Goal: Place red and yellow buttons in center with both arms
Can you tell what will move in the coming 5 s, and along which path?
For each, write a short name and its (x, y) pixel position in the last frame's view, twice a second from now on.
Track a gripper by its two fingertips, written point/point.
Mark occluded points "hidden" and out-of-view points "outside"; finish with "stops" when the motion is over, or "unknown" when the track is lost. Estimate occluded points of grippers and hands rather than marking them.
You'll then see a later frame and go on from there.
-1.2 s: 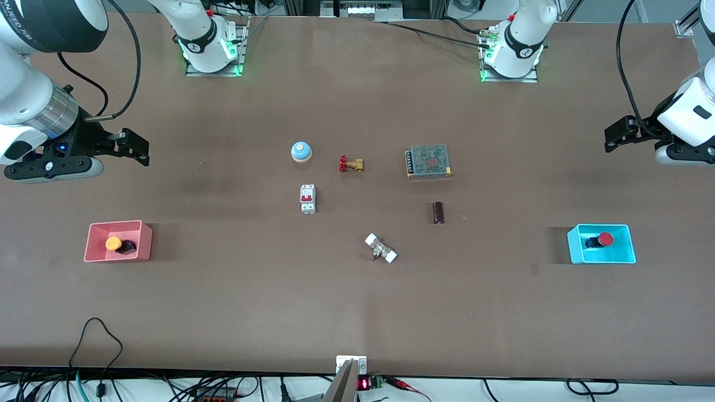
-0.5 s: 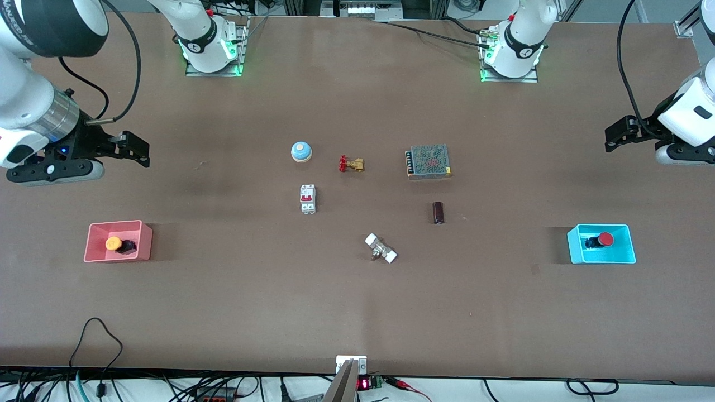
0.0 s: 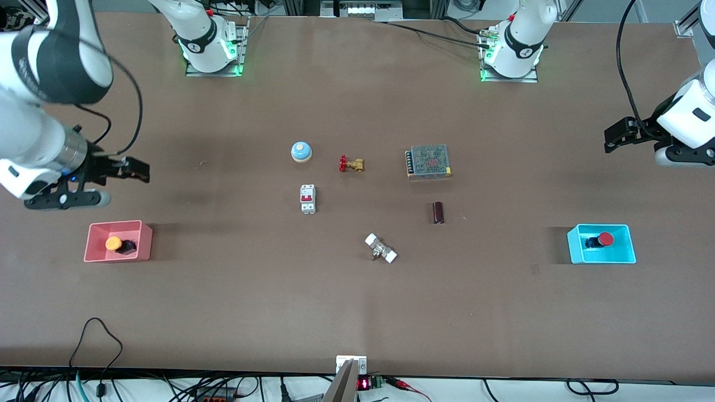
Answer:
yellow push button: (120, 245) (120, 245) (120, 245) (120, 245) (120, 245) (120, 245) (120, 245) (120, 245) (116, 242) (111, 237) (158, 210)
red push button: (600, 240) (600, 240) (600, 240) (600, 240) (600, 240) (600, 240) (605, 241) (611, 228) (570, 207) (501, 187) (479, 174)
robot's left gripper: (607, 149)/(653, 151) (607, 154)/(652, 155) (604, 196)/(644, 196) (604, 237)/(638, 235) (591, 251)/(622, 250) (586, 246)/(612, 245) (590, 244)/(603, 244) (615, 239)/(630, 240) (550, 206)/(565, 209) (495, 189)/(509, 191) (472, 173)/(485, 175)
robot's right gripper: (105, 183)/(145, 180) (84, 215)/(123, 211) (85, 244)/(121, 238) (88, 257)/(123, 249) (95, 253)/(128, 245) (99, 251)/(132, 243) (103, 251)/(131, 244) (110, 251)/(127, 246) (112, 251)/(125, 247) (102, 242)/(116, 238) (140, 213)/(153, 210)

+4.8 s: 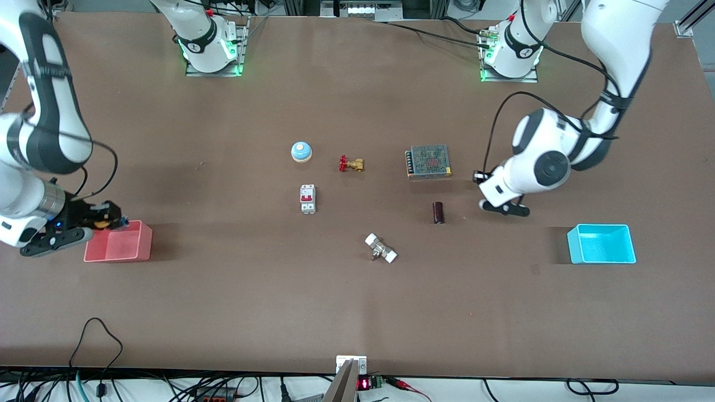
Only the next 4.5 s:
yellow push button: (113, 222) (202, 198) (248, 194) (252, 197) stops
robot's left gripper: (478, 181)/(491, 183) (471, 172)/(489, 174) (488, 172)/(520, 174) (550, 175)/(593, 176) (590, 171)/(637, 175) (602, 169)/(648, 172) (599, 149)/(645, 152) stops
robot's right gripper: (105, 227)/(118, 222) (195, 205)/(208, 203) (238, 201)/(250, 200) (245, 201)/(257, 200) (239, 202)/(262, 200) (214, 207)/(248, 205) (113, 198)/(152, 192) (60, 167)/(104, 163) (64, 155)/(108, 151) (63, 154)/(107, 151)

